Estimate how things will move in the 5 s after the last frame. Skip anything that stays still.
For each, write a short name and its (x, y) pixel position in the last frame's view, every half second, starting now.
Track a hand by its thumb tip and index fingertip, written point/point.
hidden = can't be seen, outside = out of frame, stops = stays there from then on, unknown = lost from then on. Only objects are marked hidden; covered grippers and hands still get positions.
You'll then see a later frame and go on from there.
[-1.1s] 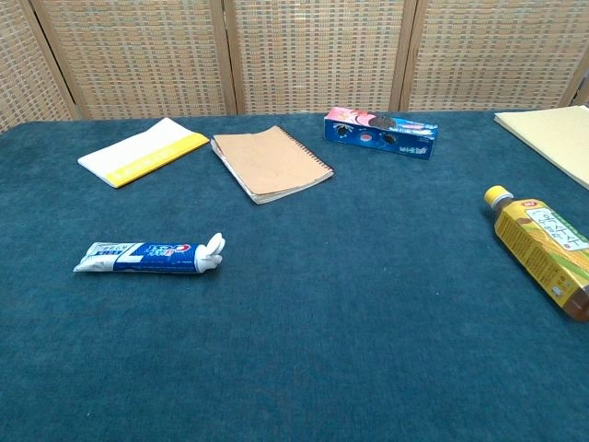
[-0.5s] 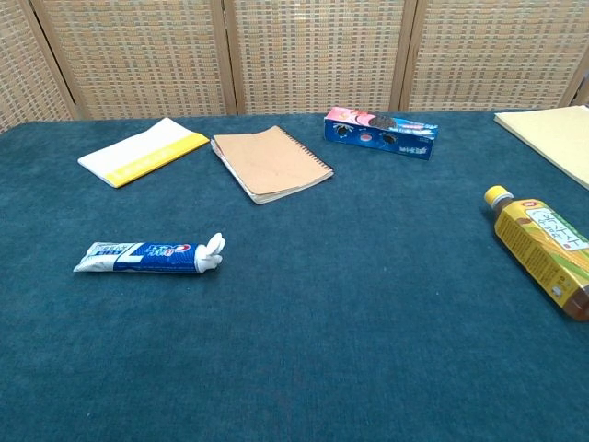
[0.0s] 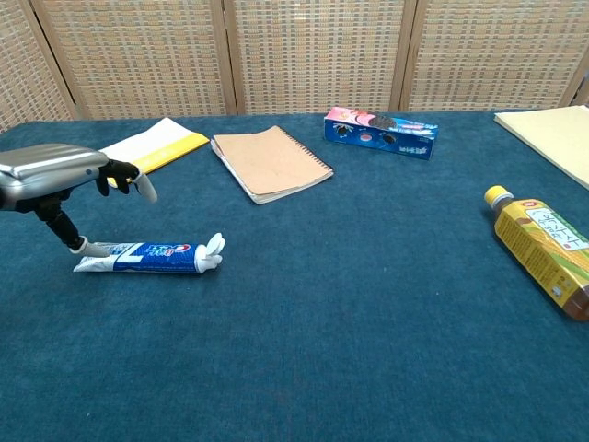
blue and white toothpaste tube: (152, 257) (152, 257) (151, 258) (149, 257) (152, 239) (164, 199) (243, 148) (299, 129) (335, 123) (358, 122) (378, 118)
left robot hand: (109, 253)/(155, 201) (134, 270)/(172, 230) (129, 276)/(161, 241) (131, 273)/(155, 248) (138, 250)/(154, 230) (150, 215)/(161, 190) (228, 171)/(231, 142) (283, 152)/(285, 122) (318, 147)/(319, 117) (341, 144)/(341, 114) (361, 143)/(359, 115)
right robot hand: outside outside outside outside outside outside outside (536, 14)/(543, 0) outside outside (352, 0)/(318, 1)

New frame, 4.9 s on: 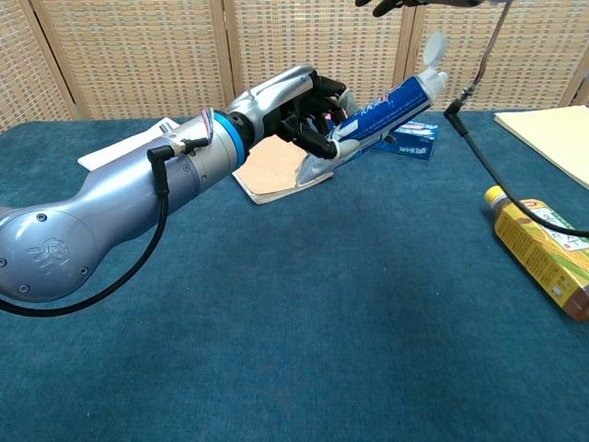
blue and white toothpaste tube: (376, 120) (385, 113) (387, 103) (390, 83) (389, 76) (389, 75) (391, 77) (396, 77) (373, 82) (296, 131) (263, 230)
left robot hand: (359, 145)/(357, 116) (367, 138)/(365, 110) (370, 127)/(367, 98) (371, 110)/(367, 80) (372, 102)/(368, 72) (378, 99)/(371, 71) (388, 96)/(378, 69) (397, 94)/(386, 67) (374, 97)/(364, 70) (297, 143)/(296, 114) (207, 195)/(236, 110)
right robot hand: (354, 0)/(319, 0) (345, 0)/(310, 6) (375, 0)/(341, 6) (394, 0)/(361, 1) (397, 0)/(366, 0) (395, 0)/(363, 0) (394, 0)/(362, 0) (395, 0)/(363, 0) outside outside (554, 94)/(550, 15)

